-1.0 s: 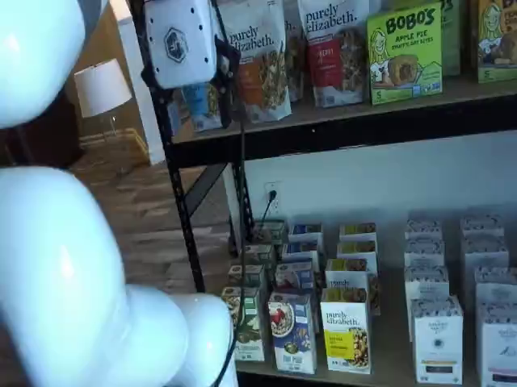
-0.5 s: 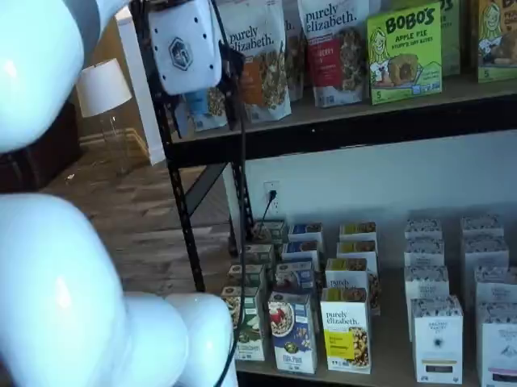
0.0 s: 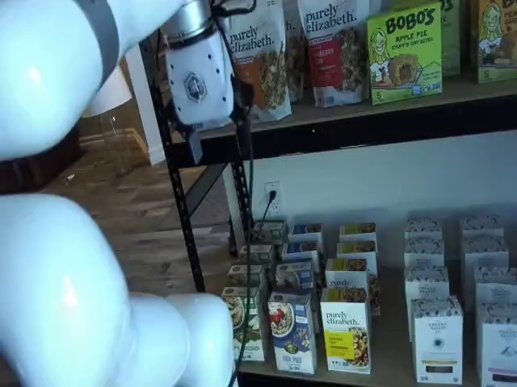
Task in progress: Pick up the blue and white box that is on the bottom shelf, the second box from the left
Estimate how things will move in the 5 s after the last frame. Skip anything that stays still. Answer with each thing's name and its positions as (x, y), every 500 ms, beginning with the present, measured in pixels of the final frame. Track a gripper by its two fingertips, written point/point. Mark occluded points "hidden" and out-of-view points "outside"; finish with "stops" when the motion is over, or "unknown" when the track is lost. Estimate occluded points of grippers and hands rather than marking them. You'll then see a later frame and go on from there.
gripper: (199, 155)/(242, 148) (205, 182)/(247, 179) (217, 207)/(256, 203) (224, 222)/(262, 221) (229, 242)/(265, 241) (231, 260)/(265, 260) (229, 276)/(262, 275) (239, 280)/(271, 279) (252, 283)/(282, 282) (259, 287)/(288, 287) (258, 293)/(288, 293)

